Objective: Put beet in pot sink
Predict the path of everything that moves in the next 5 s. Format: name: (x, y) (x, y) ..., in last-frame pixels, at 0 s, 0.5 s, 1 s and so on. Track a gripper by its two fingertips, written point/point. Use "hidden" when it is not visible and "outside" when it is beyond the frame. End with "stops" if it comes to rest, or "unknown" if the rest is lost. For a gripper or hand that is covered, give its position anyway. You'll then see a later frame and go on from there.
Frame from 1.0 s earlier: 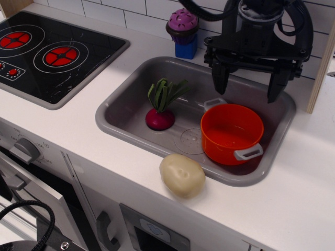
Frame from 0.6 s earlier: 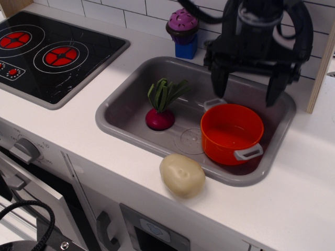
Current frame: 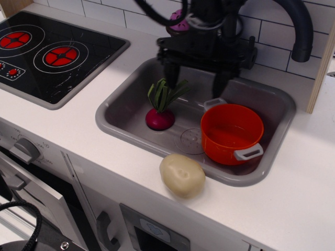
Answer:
purple toy beet with green leaves: (163, 105) (163, 105) (163, 105) (162, 106) (165, 107) (170, 97) (180, 81) (223, 97) (244, 110) (244, 114) (244, 124)
black robot gripper: (172, 88)/(216, 97) (158, 88)/(200, 95) (144, 88)/(184, 93) (145, 100)/(183, 105) (157, 102)/(178, 105) (163, 87)/(172, 89) (173, 69)/(181, 71) (216, 85)/(225, 87) (238, 99)/(247, 101) (226, 92)/(253, 95) (208, 84)/(256, 88)

